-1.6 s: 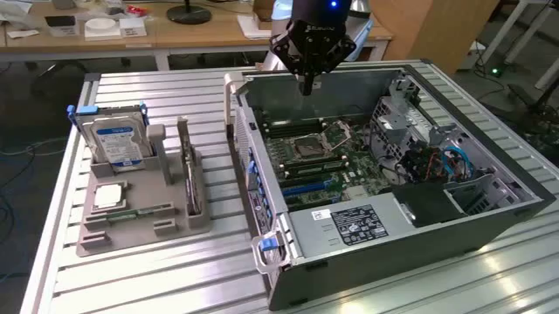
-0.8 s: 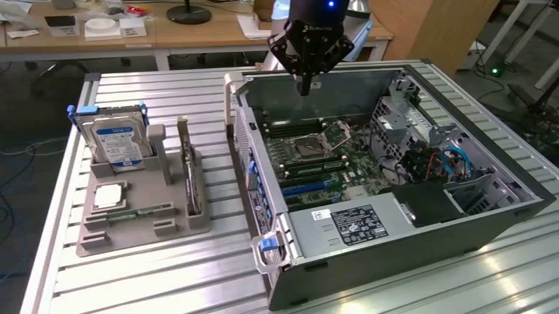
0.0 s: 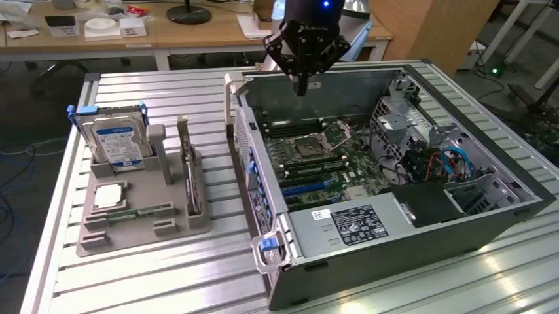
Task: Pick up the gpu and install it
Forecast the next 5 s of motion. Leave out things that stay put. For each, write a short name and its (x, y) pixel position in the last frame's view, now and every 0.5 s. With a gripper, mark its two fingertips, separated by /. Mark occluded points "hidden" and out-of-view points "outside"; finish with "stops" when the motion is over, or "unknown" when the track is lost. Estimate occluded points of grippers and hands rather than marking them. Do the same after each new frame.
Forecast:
gripper: (299, 93)/(298, 93) (296, 93)/(296, 93) (294, 93)/(293, 93) (291, 94)/(291, 94) (289, 94)/(288, 94) (287, 94)/(287, 94) (285, 94)/(285, 94) (284, 94)/(284, 94) (282, 95)/(282, 95) stops

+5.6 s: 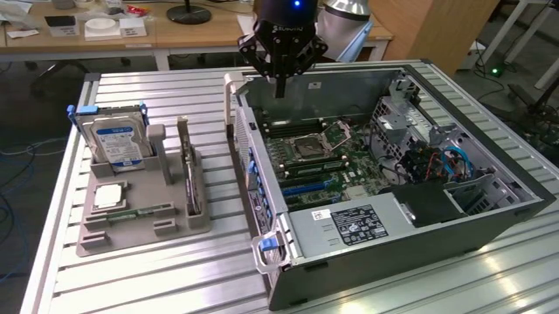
gripper: (278, 95)/(277, 95) (276, 95)/(276, 95) (275, 95)/(274, 95) (272, 96)/(272, 96) (270, 96)/(270, 96) (268, 96)/(268, 96) (267, 96)/(266, 96) (265, 96)/(265, 96) (263, 96)/(263, 96) stops

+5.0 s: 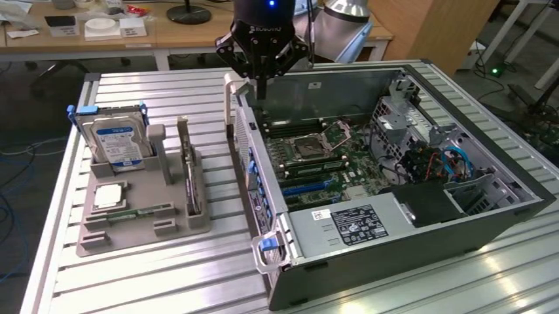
gripper: (259, 97)/(259, 97) (258, 97)/(257, 97) (256, 97)/(255, 97) (254, 97)/(253, 97) (252, 98)/(252, 98) (250, 98)/(250, 98) (248, 98)/(248, 98) (246, 98)/(246, 98) (244, 99)/(243, 99) (241, 99)/(241, 99) (239, 99)/(238, 99)

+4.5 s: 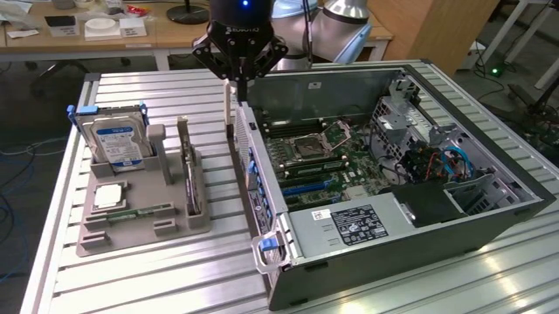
gripper: (241, 99)/(241, 99) (239, 99)/(238, 99) (236, 99)/(236, 99) (234, 100)/(234, 100) (232, 100)/(232, 100) (230, 100)/(229, 100) (228, 100)/(228, 100) (226, 100)/(226, 100) (224, 100)/(224, 101) (222, 101)/(221, 101) (219, 101)/(219, 101)

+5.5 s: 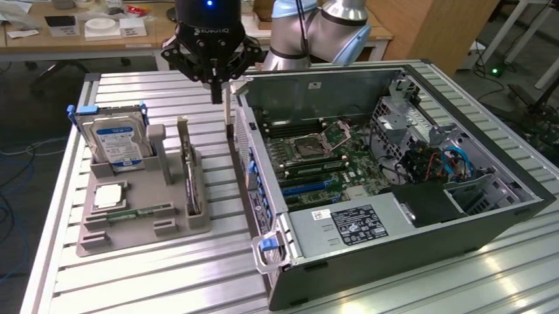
gripper: (217, 101)/(216, 101) (214, 102)/(214, 102) (212, 102)/(212, 102) (210, 102)/(209, 102) (207, 103)/(207, 103) (205, 103)/(204, 103) (202, 103)/(201, 103) (199, 104)/(199, 104) (196, 104)/(196, 104) (194, 104)/(193, 104) (191, 105)/(190, 105)

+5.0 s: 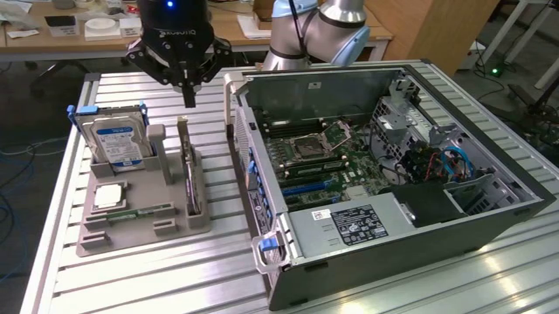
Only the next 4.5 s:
gripper: (191, 105)/(190, 105) (187, 105)/(186, 105) (182, 106)/(182, 106) (179, 106)/(178, 106) (176, 106)/(176, 106) (176, 106)/(175, 106) (176, 106)/(175, 106) (176, 106)/(175, 106) (181, 106)/(171, 107) (187, 105)/(164, 107)

